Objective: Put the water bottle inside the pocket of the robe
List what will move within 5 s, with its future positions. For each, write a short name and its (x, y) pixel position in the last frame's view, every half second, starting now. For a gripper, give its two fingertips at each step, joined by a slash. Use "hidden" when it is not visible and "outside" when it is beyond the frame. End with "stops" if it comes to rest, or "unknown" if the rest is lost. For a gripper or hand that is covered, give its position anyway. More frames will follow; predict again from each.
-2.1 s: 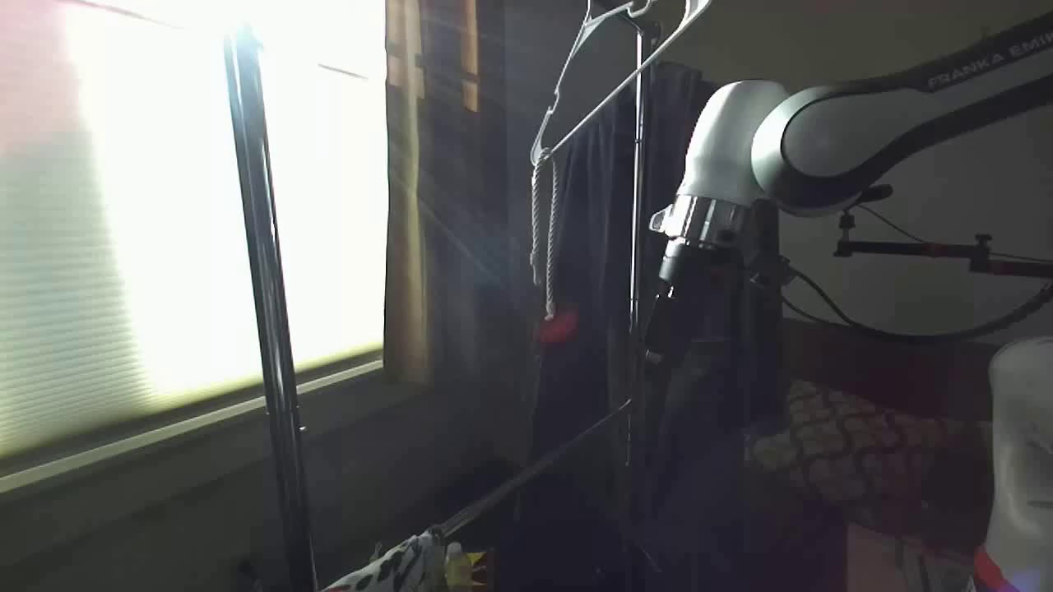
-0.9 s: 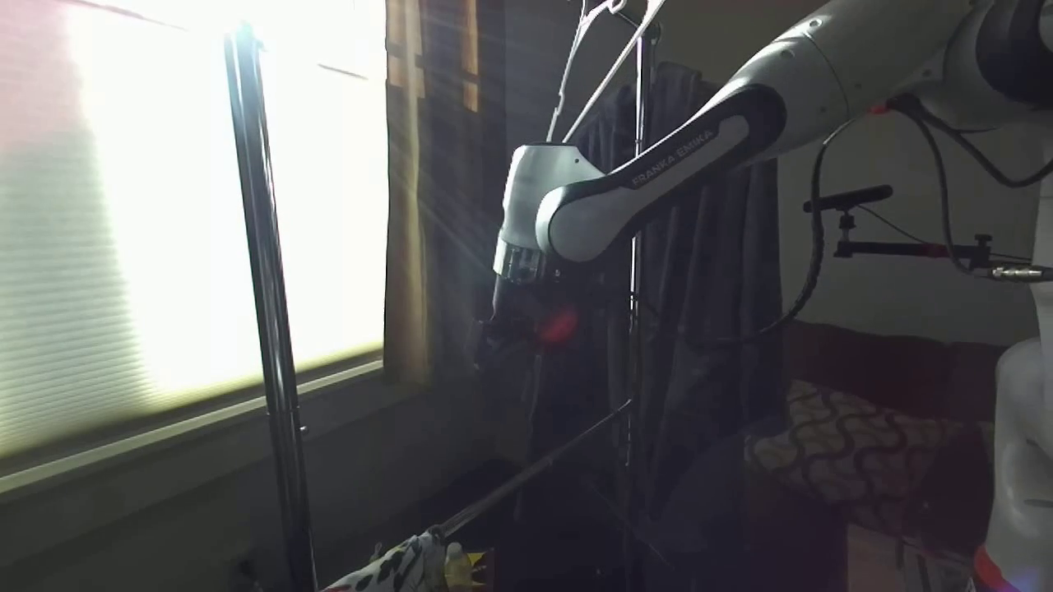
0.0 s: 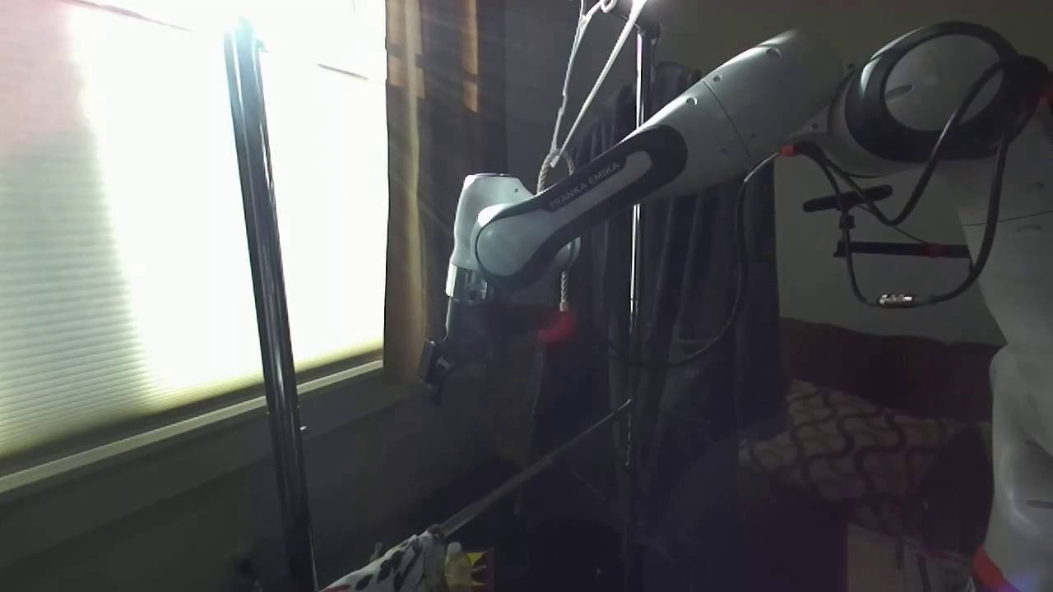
white plastic hanger: (597, 49) (600, 51) (603, 52) (607, 53) (610, 54) (612, 55) stops
black robot gripper: (448, 406)/(485, 411) (452, 417)/(490, 417) (452, 460)/(490, 455) (444, 497)/(482, 489) (420, 516)/(459, 511) (430, 522)/(468, 515) (440, 527)/(477, 518) (446, 533)/(483, 523) (441, 541)/(478, 532) (435, 545)/(471, 537) (436, 548)/(471, 541)

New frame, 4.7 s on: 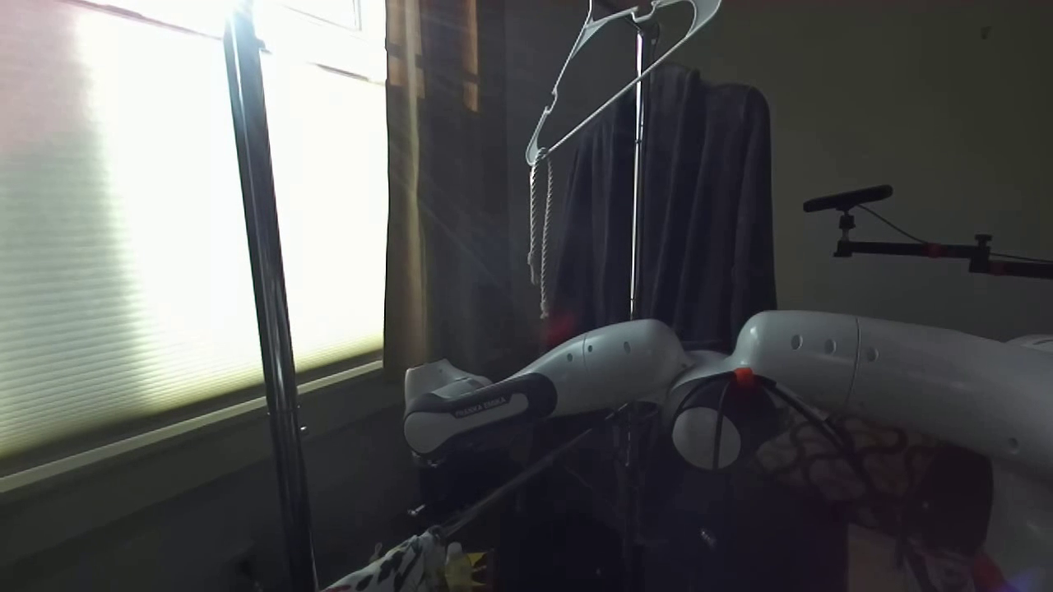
clear plastic water bottle: (459, 581) (459, 581) (459, 581) (459, 581) (449, 572) (413, 535) (390, 489) (395, 446) (400, 403) (445, 353) (457, 347)
black robot gripper: (433, 546)/(469, 538) (437, 549)/(472, 542) (442, 550)/(469, 545) (446, 550)/(465, 547) (438, 538)/(452, 536) (404, 494)/(419, 491) (384, 445)/(401, 441) (388, 404)/(405, 401) (392, 363)/(410, 360) (430, 307)/(448, 302) (439, 299)/(457, 294)

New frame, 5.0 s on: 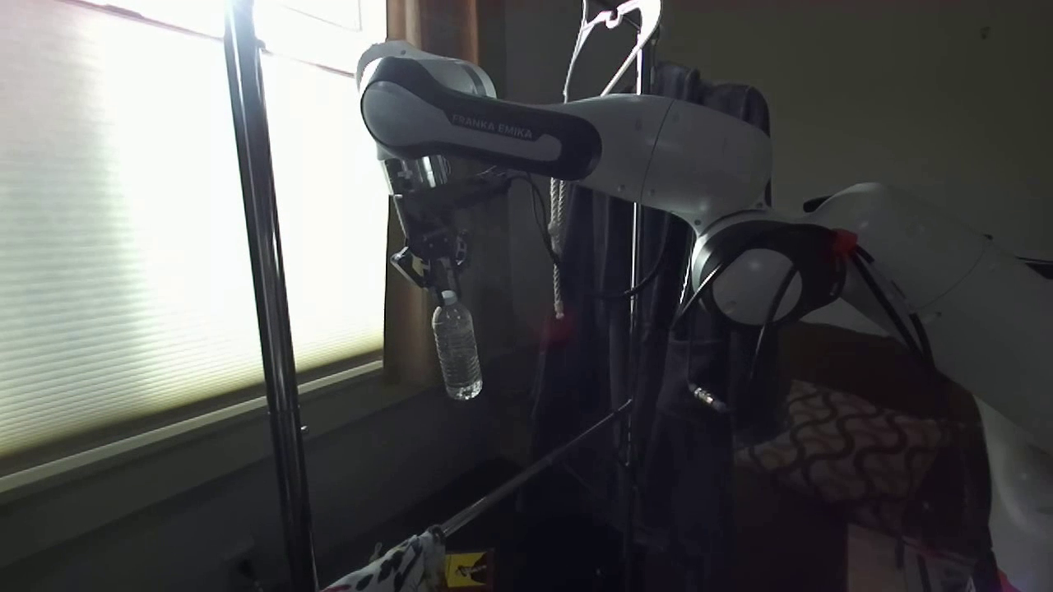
clear plastic water bottle: (457, 347) (485, 339) (524, 347) (548, 359) (523, 357) (485, 349) (499, 344) (512, 338) (540, 333) (539, 355) (575, 385)
white rope: (556, 230) (562, 219) (567, 224) (545, 227) (528, 225) (534, 227) (548, 227) (562, 227) (602, 230) (533, 220) (536, 227)
black robot gripper: (439, 299)/(457, 294) (470, 284)/(487, 280) (503, 285)/(519, 280) (519, 295)/(537, 288) (505, 294)/(523, 290) (483, 286)/(500, 287) (498, 280)/(513, 280) (512, 273)/(527, 274) (542, 270)/(557, 272) (542, 288)/(560, 291) (575, 314)/(596, 317)

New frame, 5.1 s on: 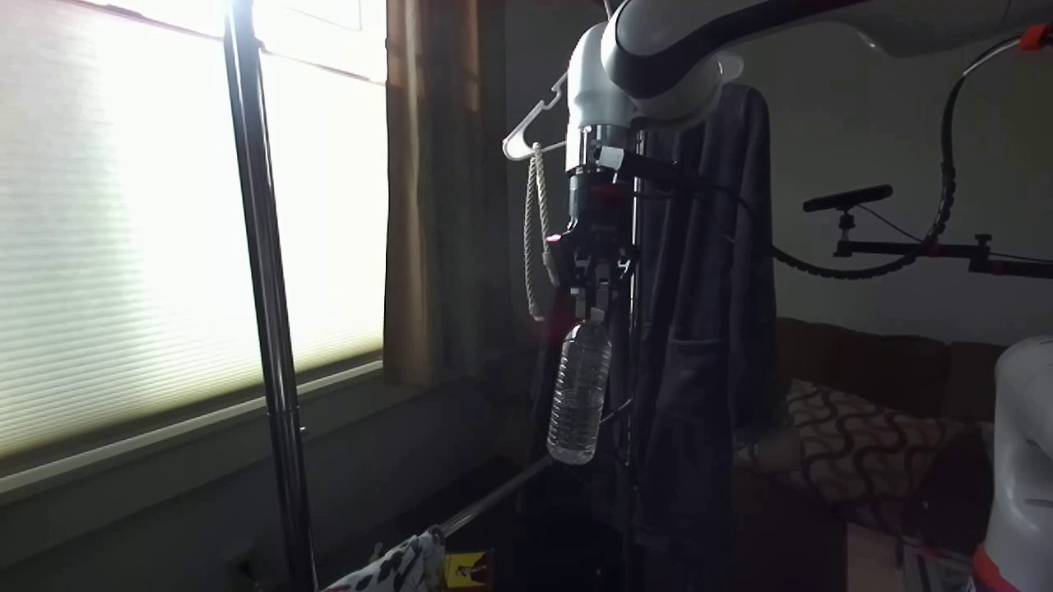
clear plastic water bottle: (581, 390) (613, 365) (640, 340) (665, 316) (688, 299) (684, 317) (678, 291) (673, 294) (693, 321) (696, 303) (708, 294)
white rope: (540, 229) (552, 229) (539, 226) (524, 224) (510, 222) (567, 236) (526, 225) (550, 230) (540, 229) (556, 230) (547, 229)
black robot gripper: (581, 317)/(602, 321) (607, 303)/(628, 304) (626, 287)/(646, 285) (645, 271)/(663, 266) (660, 261)/(676, 255) (655, 278)/(673, 271) (653, 250)/(671, 245) (651, 253)/(670, 249) (675, 281)/(693, 276) (680, 266)/(698, 261) (689, 262)/(708, 257)

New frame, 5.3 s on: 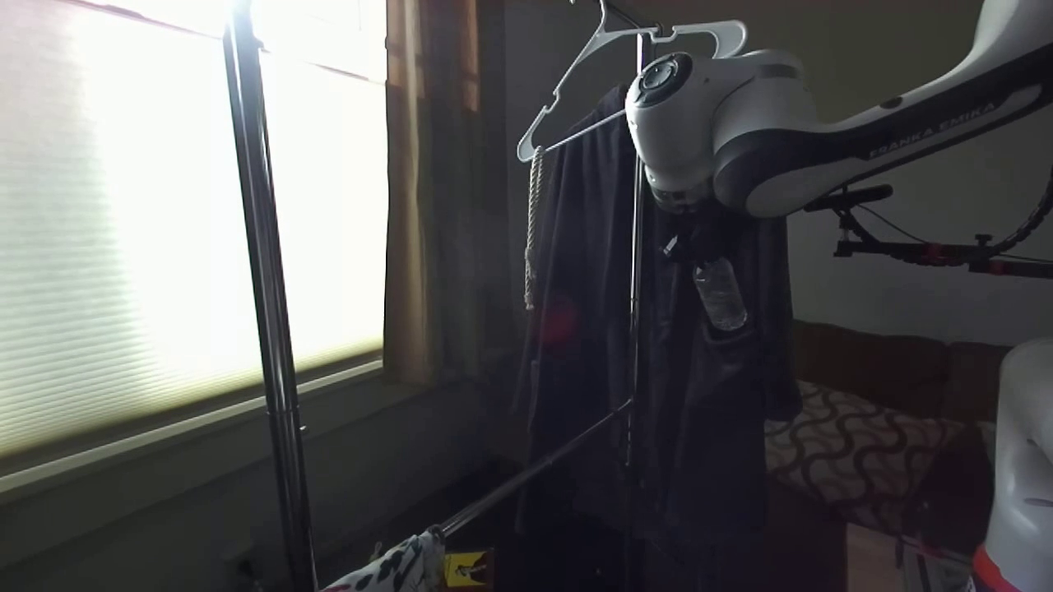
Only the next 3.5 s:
clear plastic water bottle: (717, 291) (707, 313) (706, 319) (714, 332) (722, 345) (720, 356) (682, 360) (671, 360)
dark robe: (661, 309) (651, 307) (638, 306) (647, 309) (656, 312) (660, 314) (645, 311) (637, 306)
white plastic hanger: (624, 69) (631, 64) (622, 64) (623, 64) (624, 63) (626, 62) (621, 58) (602, 54)
white rope: (533, 227) (550, 228) (538, 227) (543, 227) (549, 227) (555, 228) (561, 229) (551, 224)
black robot gripper: (698, 263)/(716, 257) (687, 286)/(704, 280) (688, 291)/(704, 286) (696, 302)/(715, 297) (704, 312)/(726, 308) (702, 318)/(732, 315) (670, 303)/(724, 302) (670, 285)/(732, 285)

